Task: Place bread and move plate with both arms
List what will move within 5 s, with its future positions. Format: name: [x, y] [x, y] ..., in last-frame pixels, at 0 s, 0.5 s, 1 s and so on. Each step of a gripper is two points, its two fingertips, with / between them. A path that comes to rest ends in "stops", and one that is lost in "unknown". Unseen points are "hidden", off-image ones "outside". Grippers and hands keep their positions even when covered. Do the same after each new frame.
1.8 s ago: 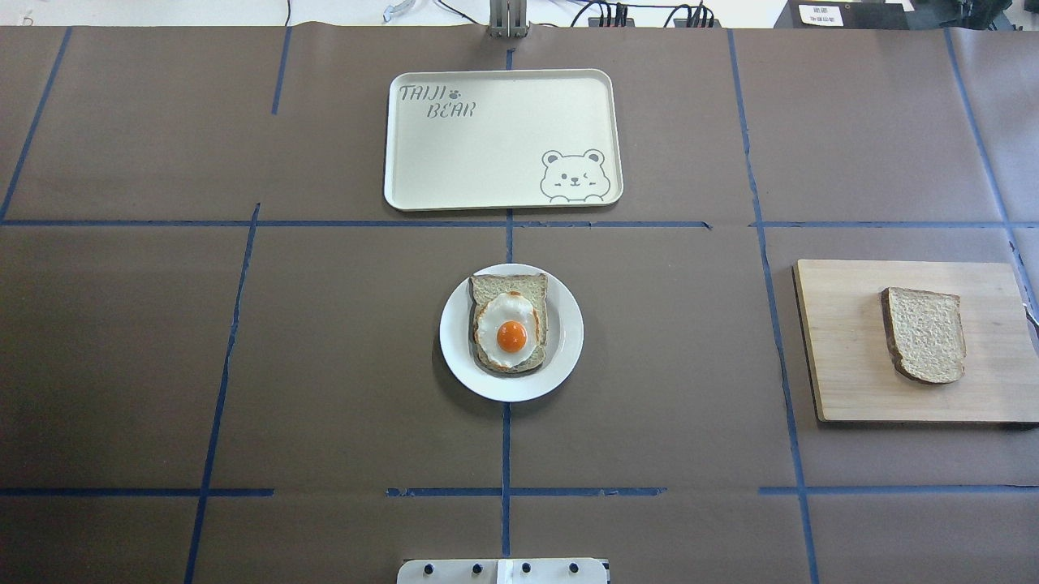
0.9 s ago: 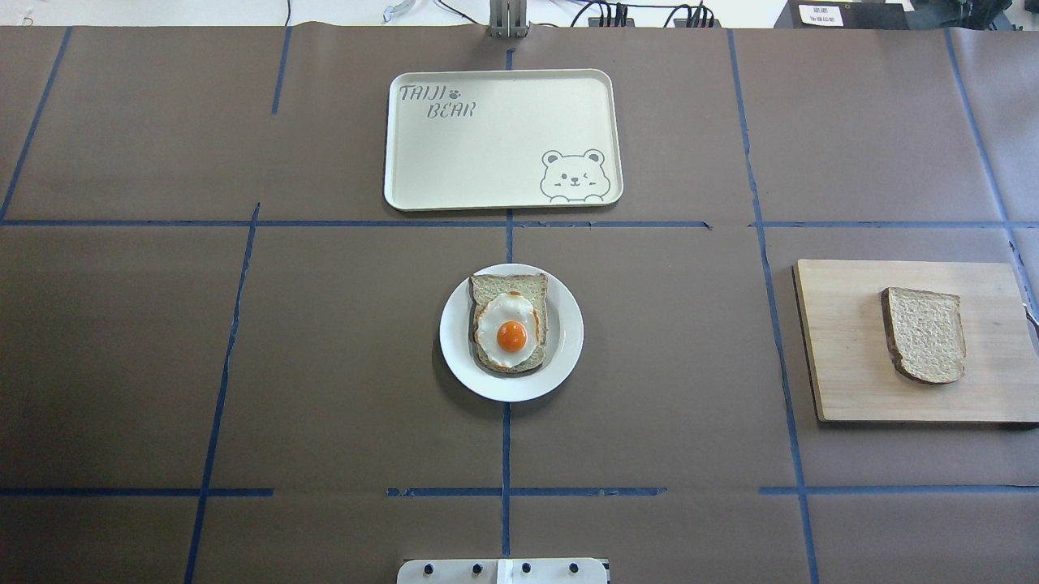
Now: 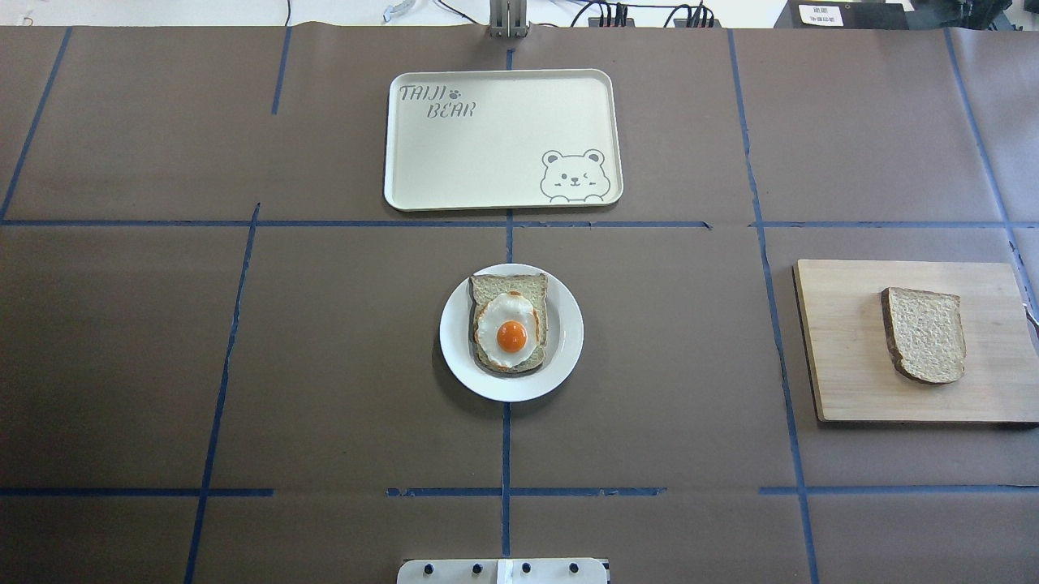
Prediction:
plain bread slice: [924, 334] [924, 334] [924, 334] [924, 334] [924, 334] [924, 334] [925, 334] [922, 330] [917, 323] [913, 317] [881, 270]
robot's right gripper: outside outside [986, 296]/outside [967, 326]/[1022, 335] [947, 324]/[1000, 332] [941, 329]/[988, 335] [942, 331]/[981, 336] [950, 333]/[966, 335] [954, 333]/[959, 334] [947, 320]/[950, 321] [926, 265]/[929, 265]

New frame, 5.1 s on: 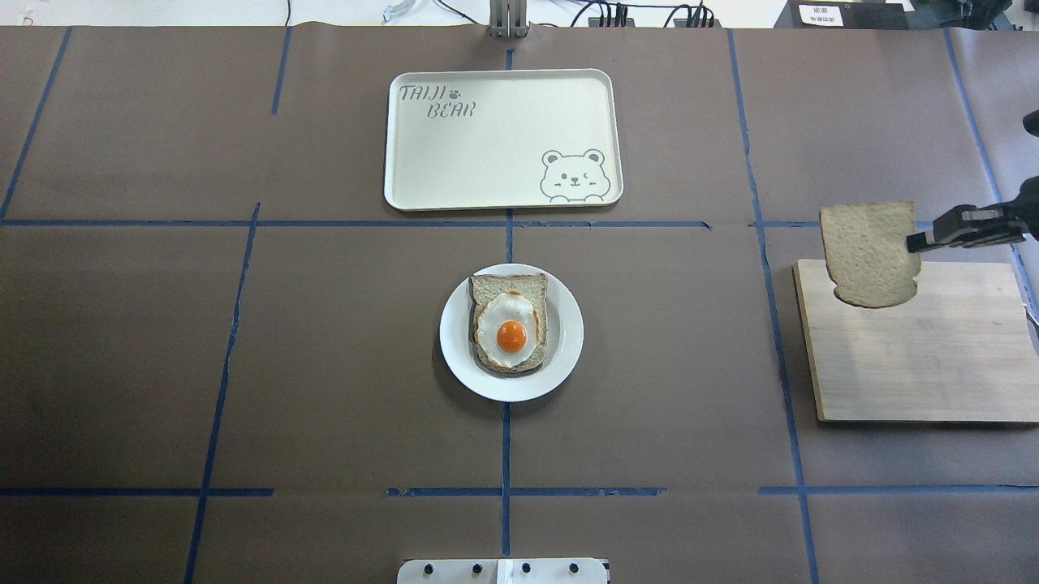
plain bread slice: [870, 253] [686, 211] [510, 275] [493, 309] [508, 318] stops
robot's left gripper: outside outside outside outside outside outside outside outside [101, 175]/[155, 166] [233, 210]/[283, 193] [335, 267]/[386, 254]
robot's right gripper: [906, 245]/[908, 245] [720, 199]/[721, 200] [546, 270]/[548, 271] [524, 303]/[526, 304] [540, 312]/[542, 312] [545, 314]/[548, 314] [533, 291]/[581, 300] [574, 245]/[634, 260] [658, 214]/[725, 216] [763, 194]/[834, 177] [836, 197]/[904, 186]

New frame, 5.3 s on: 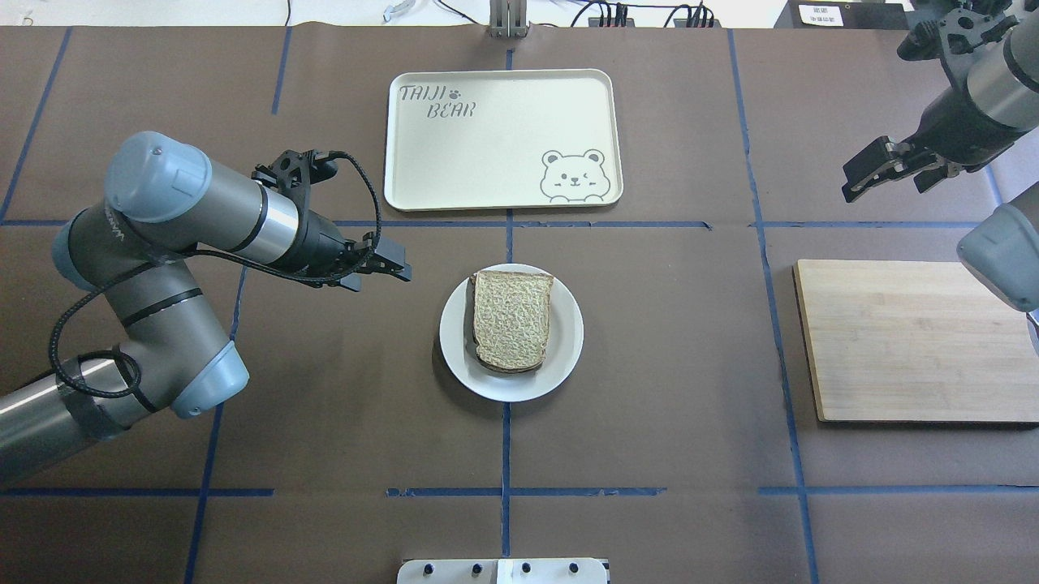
plain bread slice: [511, 320] [511, 320] [511, 320] [511, 320] [511, 320] [511, 320] [514, 320] [521, 317] [534, 313] [551, 307] [567, 302]
white round plate: [511, 333] [511, 333] [511, 333] [511, 333] [511, 333] [511, 333] [514, 333] [521, 330] [533, 327] [547, 324] [560, 321]
bread slice with fried egg: [508, 324] [508, 324] [508, 324] [508, 324] [508, 324] [508, 324] [510, 324] [518, 322] [529, 319] [542, 314] [554, 310]
robot's left gripper: [359, 285]/[408, 275] [408, 317]/[440, 309] [429, 319]/[455, 313] [434, 328]/[459, 322] [436, 330]/[461, 324] [443, 329]/[467, 323] [446, 329]/[467, 324] [454, 327]/[466, 324] [463, 325]/[472, 322] [483, 318]/[491, 315] [499, 312]/[503, 311]
robot's right gripper: [847, 197]/[914, 187] [849, 199]/[916, 190] [855, 205]/[922, 197] [859, 209]/[925, 202] [860, 210]/[927, 203] [863, 212]/[930, 205] stops

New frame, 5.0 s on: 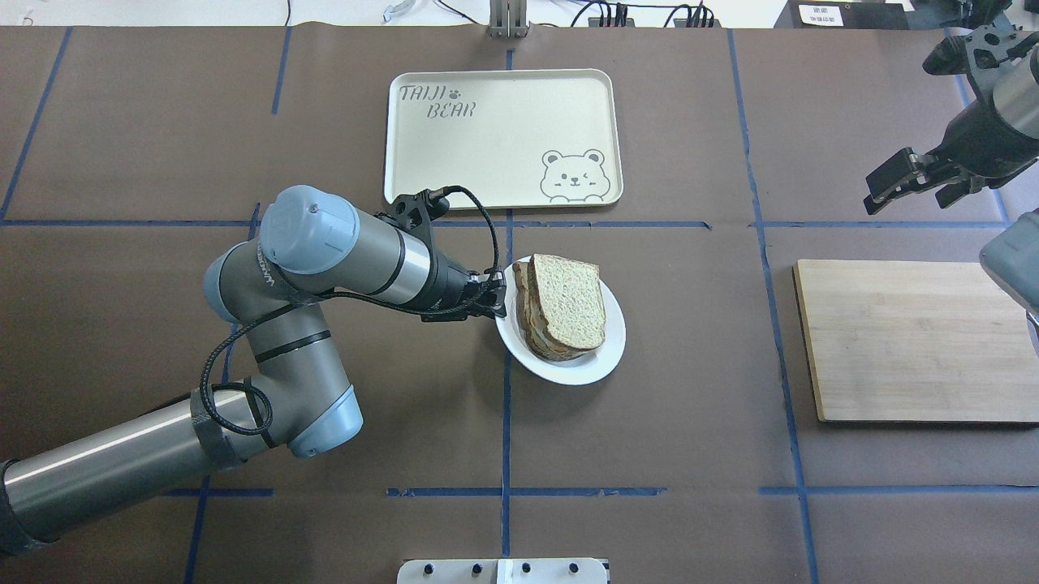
plain bread slice: [567, 302] [579, 299] [589, 295] [588, 266] [567, 189] [547, 152] [529, 132] [512, 112] stops
white round plate: [560, 321] [568, 319] [575, 315] [578, 287] [564, 216] [548, 181] [530, 159] [513, 138] [507, 131] [505, 136] [502, 139]
bread slice with fried egg: [554, 310] [561, 308] [570, 303] [570, 277] [552, 207] [535, 172] [519, 152] [503, 133] [498, 126] stops
robot's left gripper: [498, 313]/[503, 311] [511, 308]/[514, 307] [518, 303]/[520, 302] [516, 287]/[518, 285] [507, 231]/[508, 229] [470, 190]/[471, 188] [460, 167]/[461, 165] [465, 157]/[465, 154] [469, 156]/[470, 154] [465, 163]/[471, 147] [448, 163]/[462, 122]
robot's right gripper: [870, 209]/[937, 202] [872, 209]/[939, 203] [874, 207]/[941, 201] [879, 201]/[947, 195] [883, 197]/[952, 191] [882, 196]/[951, 191] [885, 200]/[953, 194] stops

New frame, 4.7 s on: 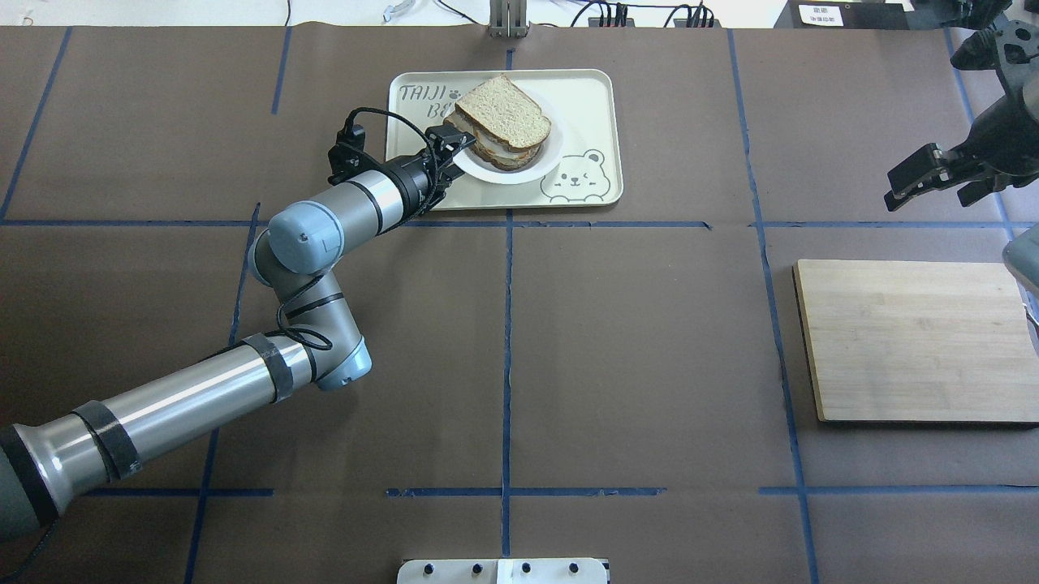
robot's left gripper: [461, 166]/[470, 138] [432, 161]/[449, 114] [382, 160]/[413, 118] [265, 144]/[312, 120] [101, 126]/[160, 117] outside outside outside outside outside outside
robot's right gripper: [890, 205]/[959, 200] [890, 205]/[958, 200] [890, 204]/[958, 199] [896, 206]/[965, 201] [932, 198]/[1002, 193] [1013, 211]/outside outside outside outside outside outside

